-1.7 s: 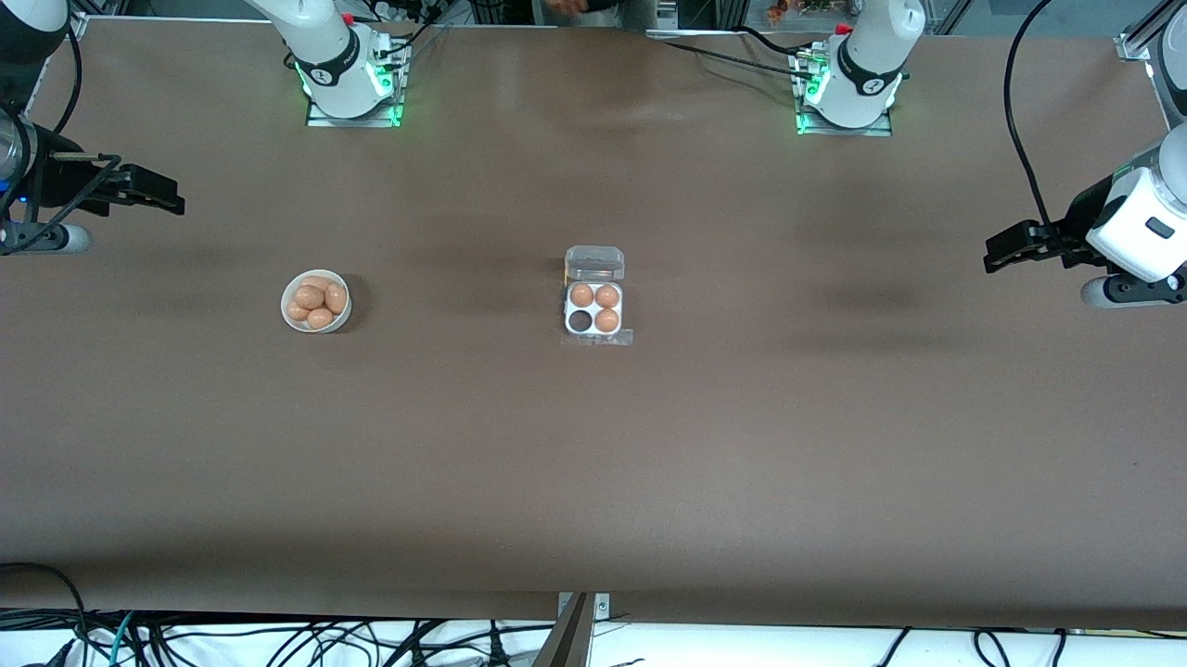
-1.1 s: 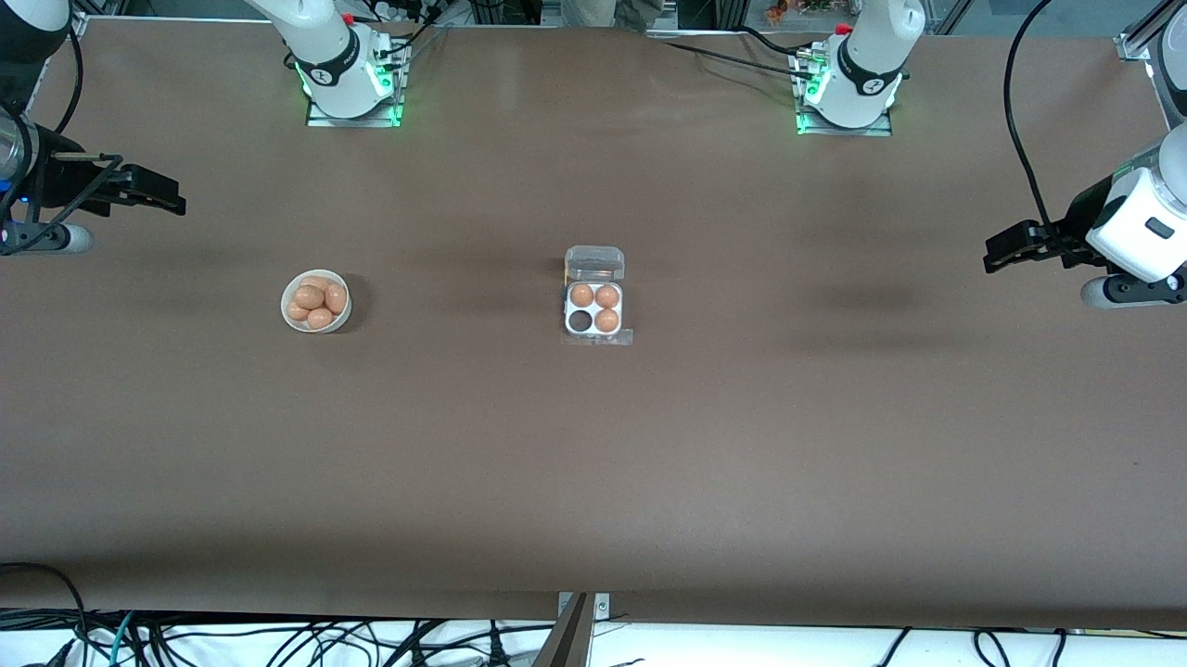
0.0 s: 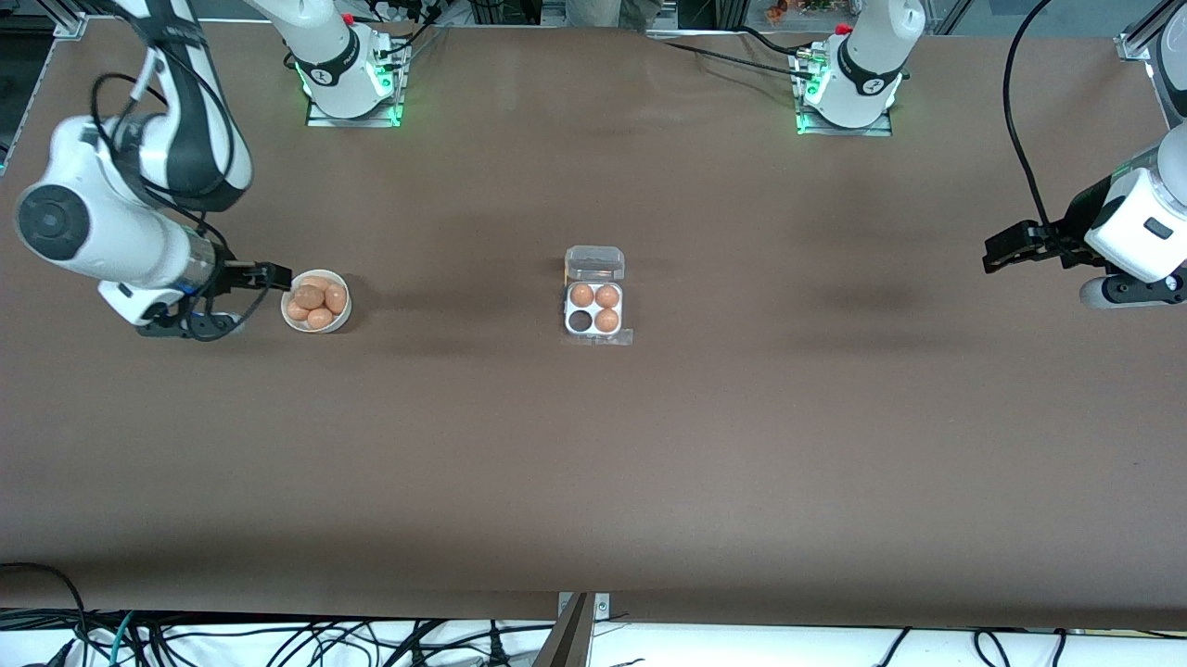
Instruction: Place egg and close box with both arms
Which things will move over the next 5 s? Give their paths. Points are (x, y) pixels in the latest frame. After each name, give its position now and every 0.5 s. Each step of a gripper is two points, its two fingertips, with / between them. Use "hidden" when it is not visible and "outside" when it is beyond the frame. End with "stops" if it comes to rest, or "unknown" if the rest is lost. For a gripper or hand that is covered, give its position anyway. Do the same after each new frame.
brown egg: (308, 296) (308, 296) (308, 296) (308, 296) (308, 296) (308, 296) hidden hidden hidden hidden (567, 322)
robot's left gripper: (989, 266)/(1061, 260) (988, 266)/(1060, 260) (988, 266)/(1059, 260) (986, 265)/(1058, 261) (989, 263)/(1061, 263) (989, 263)/(1061, 263) (987, 263)/(1060, 263) (986, 263)/(1059, 263) (985, 263)/(1058, 263) (983, 263)/(1056, 264) (963, 262)/(1035, 265)
robot's right gripper: (229, 286)/(284, 285) (262, 294)/(313, 294) (276, 298)/(325, 298) (280, 300)/(326, 300) (294, 301)/(318, 301) (283, 293)/(308, 293) (190, 242)/(222, 242) (214, 243)/(246, 244) (390, 287)/(420, 292) (505, 311)/(532, 317) (550, 321)/(574, 327)

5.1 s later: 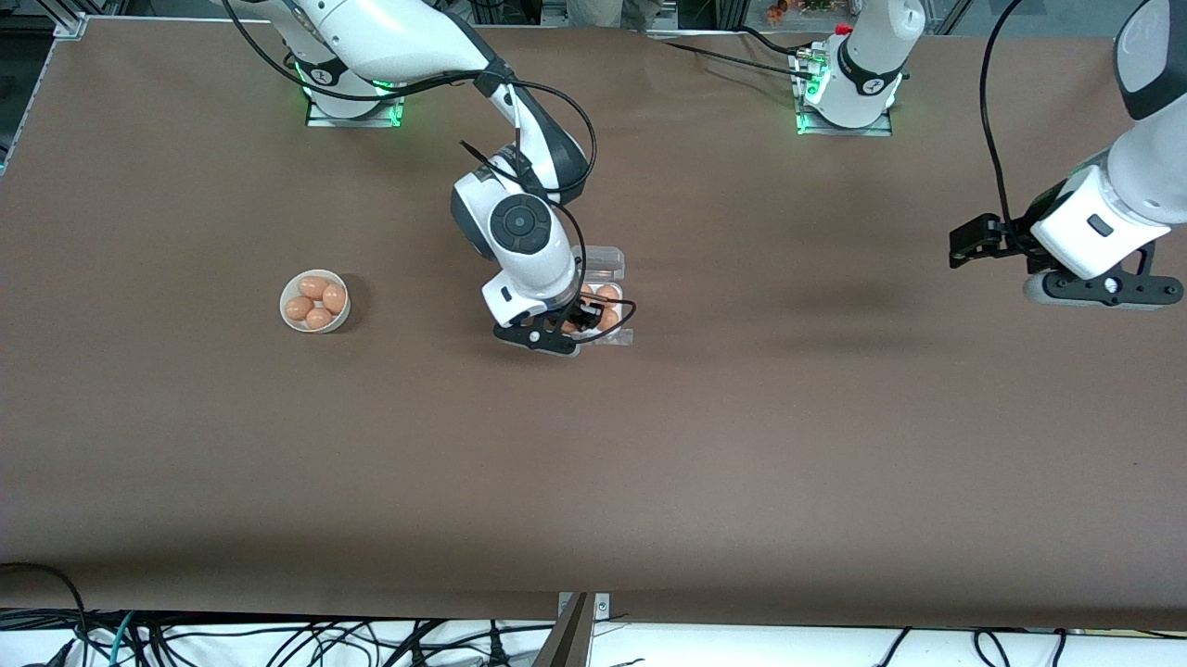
robot's left gripper: (955, 261)/(1027, 265) (918, 251)/(983, 257) (858, 242)/(916, 247) (756, 221)/(774, 219) (647, 203)/(654, 202) (605, 209)/(608, 208) (596, 250)/(598, 250) (617, 289)/(624, 288) (763, 359)/(815, 353) (861, 386)/(933, 387) (968, 379)/(1046, 386)
robot's right gripper: (555, 322)/(579, 327) (561, 319)/(584, 326) (551, 315)/(594, 327) (511, 309)/(561, 324) (348, 276)/(405, 289) (190, 229)/(250, 238) (156, 207)/(220, 214) (142, 205)/(205, 214) (126, 203)/(191, 211) stops

